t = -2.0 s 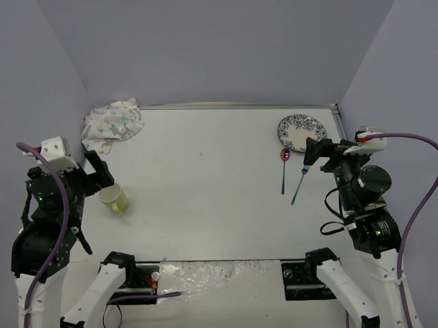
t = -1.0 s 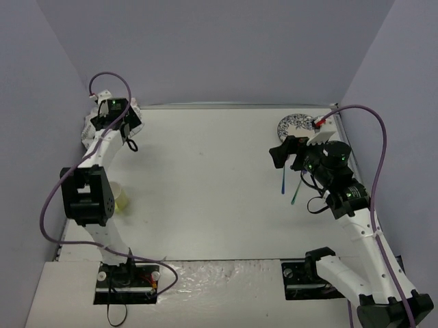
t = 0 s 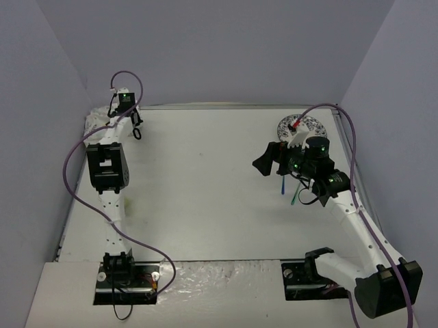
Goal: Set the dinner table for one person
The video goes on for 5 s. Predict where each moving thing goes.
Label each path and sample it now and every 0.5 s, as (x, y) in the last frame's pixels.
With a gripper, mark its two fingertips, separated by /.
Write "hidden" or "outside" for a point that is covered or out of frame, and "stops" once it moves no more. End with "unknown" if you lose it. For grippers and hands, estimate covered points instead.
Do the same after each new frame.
animal print cloth placemat: (113, 124) (182, 139) (220, 186) (218, 187) (218, 187) (217, 187) (213, 186) (214, 186) (215, 186) (216, 187) (211, 174)
robot's left gripper: (134, 124)/(135, 124) (187, 122)/(189, 122) (199, 186)/(213, 190) (173, 167)/(186, 166) (174, 156)/(181, 155) (177, 160)/(178, 160) (173, 157)/(174, 157) (172, 158)/(173, 158) (165, 160)/(166, 159) (150, 163)/(151, 162) (132, 140)/(134, 140)
robot's right gripper: (253, 163)/(274, 158) (259, 159)/(280, 155) (255, 170)/(275, 170) (248, 182)/(263, 181) (247, 181)/(261, 180) (247, 188)/(259, 187) (240, 187)/(250, 185) (242, 183)/(243, 183) (256, 182)/(258, 182) (282, 185)/(283, 186) (280, 191)/(281, 192)

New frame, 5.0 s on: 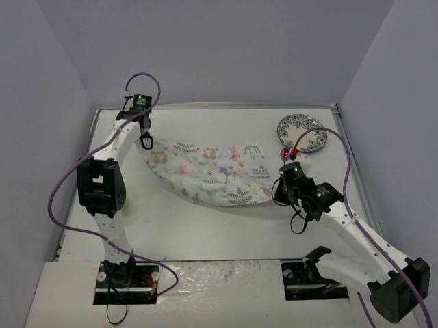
animal print cloth placemat: (211, 174) (203, 184) (203, 184) (203, 184) (203, 184) (205, 185) (204, 188) (203, 189) (204, 191) (202, 137) (189, 144)
robot's left gripper: (132, 138)/(133, 137) (127, 134)/(143, 133) (126, 148)/(147, 144) (127, 156)/(148, 152) (127, 157)/(147, 153) (127, 157)/(146, 153) (129, 154)/(146, 149) (135, 152)/(144, 149) (142, 148)/(143, 147) (115, 93)/(117, 93) (97, 99)/(99, 99)
robot's right gripper: (277, 193)/(278, 194) (253, 195)/(271, 196) (244, 160)/(262, 158) (245, 155)/(262, 151) (248, 153)/(256, 151) (253, 156)/(254, 156) (253, 162)/(254, 161) (252, 162)/(253, 162) (254, 160)/(256, 160) (276, 128)/(278, 127) (277, 138)/(278, 137)

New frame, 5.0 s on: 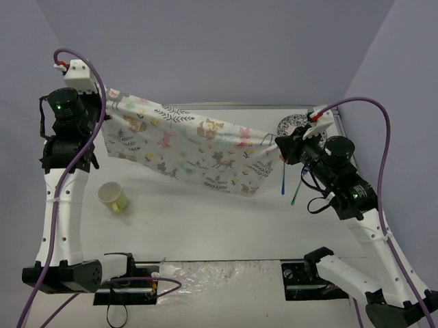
animal print cloth placemat: (189, 144) (192, 180) (194, 181) (194, 176) stops
robot's left gripper: (97, 99)/(99, 99) (138, 121)/(139, 121) (156, 120)/(157, 121) (143, 120)/(163, 122) (150, 122)/(174, 122) (150, 165)/(171, 164) (150, 164)/(170, 162) (151, 147)/(174, 145) (134, 142)/(162, 141) (136, 155)/(163, 156) (132, 154)/(159, 155)
robot's right gripper: (277, 138)/(278, 137) (264, 163)/(265, 163) (264, 169)/(265, 169) (262, 167)/(276, 169) (257, 163)/(266, 163) (254, 168)/(261, 168) (255, 166)/(263, 167) (262, 147)/(274, 150) (310, 131)/(329, 146) (317, 144)/(329, 160) (315, 140)/(323, 152)

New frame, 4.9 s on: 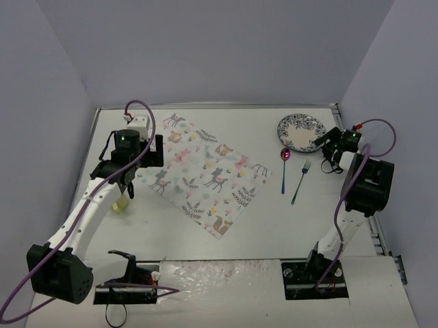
floral rimmed plate: (302, 133) (298, 132) (294, 131) (285, 128) (259, 122) (206, 145) (193, 160) (194, 164) stops
robot's left gripper: (133, 154)/(159, 155) (132, 154)/(159, 155) (132, 154)/(159, 155) (132, 154)/(159, 155) (132, 154)/(159, 155) (132, 154)/(159, 155) (132, 154)/(159, 155) (132, 154)/(159, 155) (130, 155)/(157, 155) (106, 174)/(133, 165) (78, 204)/(102, 189)
robot's right gripper: (315, 143)/(325, 155) (314, 135)/(319, 144) (313, 141)/(314, 143) (303, 134)/(303, 135) (272, 127)/(273, 129) (219, 146)/(220, 147) (214, 157)/(215, 158) (213, 158)/(218, 161) (222, 155)/(237, 158) (242, 159)/(261, 158) (246, 168)/(264, 166)

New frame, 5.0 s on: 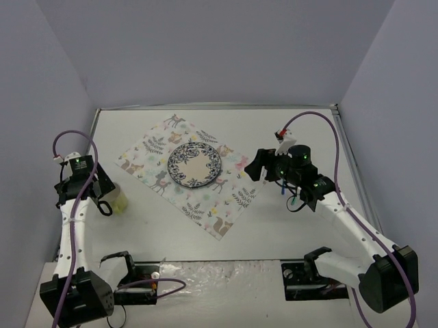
yellow mug: (114, 198) (114, 198) (115, 195) (116, 191) (192, 159) (240, 153) (247, 159) (248, 162) (250, 161) stops
robot's left gripper: (78, 204)/(102, 189) (90, 197)/(102, 190) (97, 196)/(100, 195) (102, 188)/(104, 187) (185, 154)/(186, 154) (233, 147)/(234, 147) (238, 157)/(239, 157) (239, 157)/(240, 157) (237, 156)/(249, 156) (229, 142)/(253, 144) (173, 135)/(200, 136)
robot's right gripper: (246, 168)/(264, 166) (246, 174)/(264, 170) (246, 175)/(264, 171) (247, 175)/(265, 171) (258, 168)/(278, 166) (272, 170)/(295, 173) (277, 172)/(302, 177) (277, 173)/(303, 179) (277, 174)/(303, 180) (281, 174)/(306, 182) (281, 169)/(297, 174)

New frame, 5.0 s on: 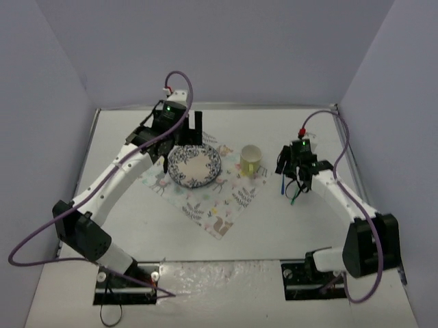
iridescent spoon: (284, 170) (284, 170) (284, 170) (286, 173) (264, 178) (231, 186) (222, 193) stops
robot's left gripper: (172, 135)/(199, 136) (118, 162)/(145, 159) (115, 161)/(143, 159) (115, 161)/(143, 158) (110, 160)/(138, 156) (106, 161)/(134, 156) (105, 161)/(133, 156) (106, 161)/(134, 156) (106, 161)/(134, 156) (106, 161)/(134, 156) (111, 161)/(138, 157)
robot's right gripper: (281, 169)/(297, 174) (282, 167)/(291, 170) (284, 163)/(286, 163) (289, 165)/(290, 166) (267, 167)/(269, 168) (230, 174)/(231, 174) (225, 186)/(226, 187) (226, 186)/(227, 187) (225, 185)/(228, 188) (220, 173)/(232, 180) (258, 153)/(278, 164)

